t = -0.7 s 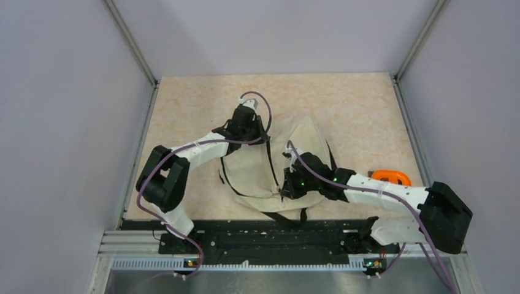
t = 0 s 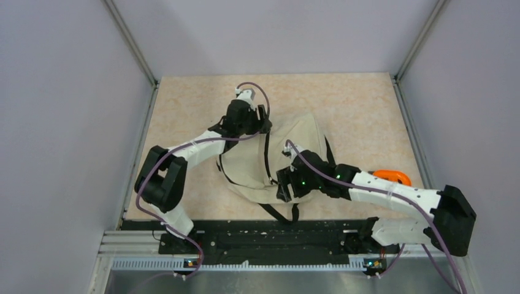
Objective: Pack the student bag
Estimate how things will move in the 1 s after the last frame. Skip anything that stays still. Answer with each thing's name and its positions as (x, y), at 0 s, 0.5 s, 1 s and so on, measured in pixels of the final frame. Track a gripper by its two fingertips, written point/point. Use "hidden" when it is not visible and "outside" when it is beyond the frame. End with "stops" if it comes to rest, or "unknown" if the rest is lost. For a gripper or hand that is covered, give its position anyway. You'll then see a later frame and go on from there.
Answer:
robot's left gripper: (257, 125)/(271, 124) (212, 118)/(232, 112) (167, 128)/(191, 120)
robot's right gripper: (277, 196)/(292, 188) (307, 142)/(327, 141) (350, 120)/(374, 125)

